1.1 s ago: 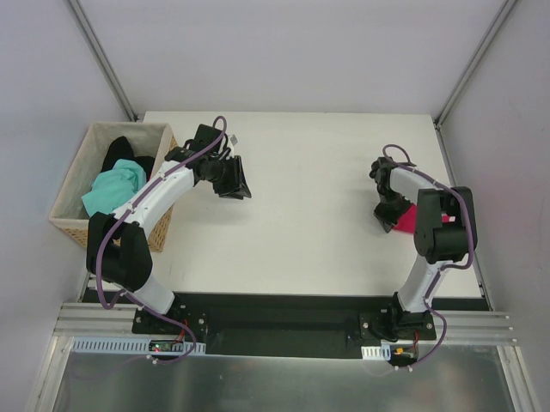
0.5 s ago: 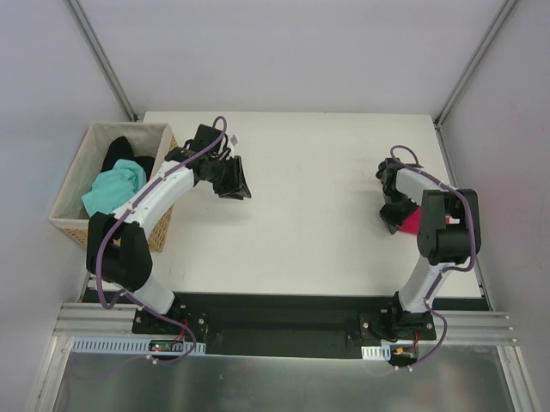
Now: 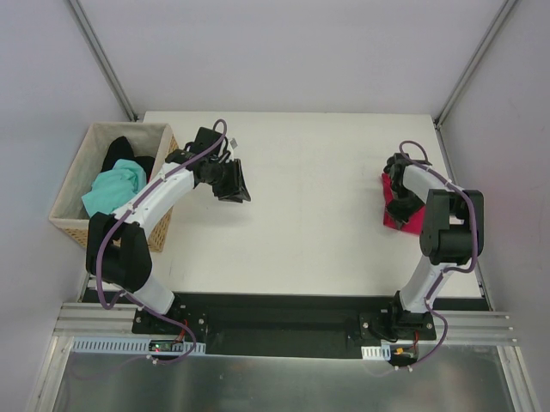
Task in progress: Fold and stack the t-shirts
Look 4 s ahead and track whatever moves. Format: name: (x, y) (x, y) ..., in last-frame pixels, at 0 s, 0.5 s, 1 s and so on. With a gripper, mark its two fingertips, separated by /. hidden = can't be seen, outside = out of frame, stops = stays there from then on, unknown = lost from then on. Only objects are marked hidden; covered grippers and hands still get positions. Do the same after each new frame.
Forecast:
robot's left gripper: (243, 199)/(250, 198) (243, 199)/(250, 198) (243, 199)/(250, 198) (243, 199)/(250, 198) (244, 196)/(250, 195) (243, 194)/(253, 191) (234, 179)/(260, 175) (215, 152)/(246, 151) (201, 148)/(234, 147)
robot's right gripper: (401, 228)/(401, 228) (401, 227)/(401, 227) (408, 227)/(408, 227) (412, 225)/(412, 225) (409, 222)/(410, 223) (397, 194)/(402, 197) (359, 170)/(383, 176) (335, 157)/(366, 160) (326, 155)/(358, 155)

